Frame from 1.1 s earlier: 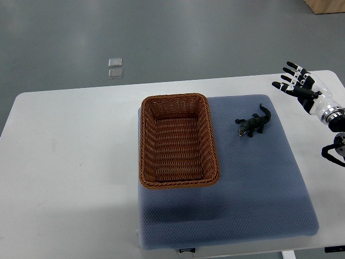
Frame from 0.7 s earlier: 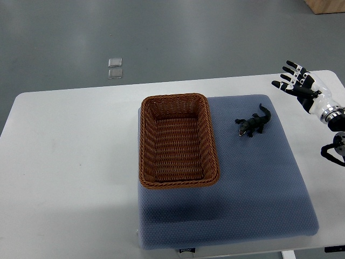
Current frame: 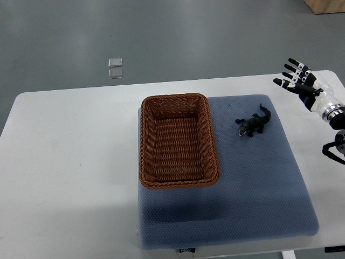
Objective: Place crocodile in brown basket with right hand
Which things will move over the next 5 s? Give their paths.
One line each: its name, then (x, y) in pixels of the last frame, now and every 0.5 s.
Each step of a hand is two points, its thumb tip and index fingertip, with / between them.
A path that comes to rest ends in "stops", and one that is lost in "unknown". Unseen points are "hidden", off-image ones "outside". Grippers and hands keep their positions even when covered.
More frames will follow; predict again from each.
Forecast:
white and black robot hand: (274, 80)/(289, 59) (275, 77)/(290, 55) (273, 78)/(288, 55) (272, 81)/(285, 57) (274, 92)/(281, 60) (270, 114)/(259, 83) (265, 129)/(246, 98) (263, 134)/(243, 107) (262, 133)/(243, 111) (262, 134)/(242, 112) (262, 135)/(243, 114)

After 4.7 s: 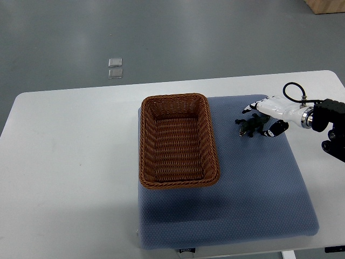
dark toy crocodile: (254, 122) (254, 122) (254, 122) (255, 116) (256, 110) (243, 109) (209, 116) (176, 123) (172, 131) (176, 139) (177, 140)
white and black robot hand: (263, 134)/(243, 112) (262, 137)/(243, 116) (260, 136)/(240, 115) (261, 130)/(243, 110) (261, 123)/(247, 105) (250, 122)/(235, 104) (219, 129)/(200, 111) (188, 136)/(166, 117) (186, 133)/(161, 108) (191, 129)/(162, 95) (213, 96)/(204, 56)

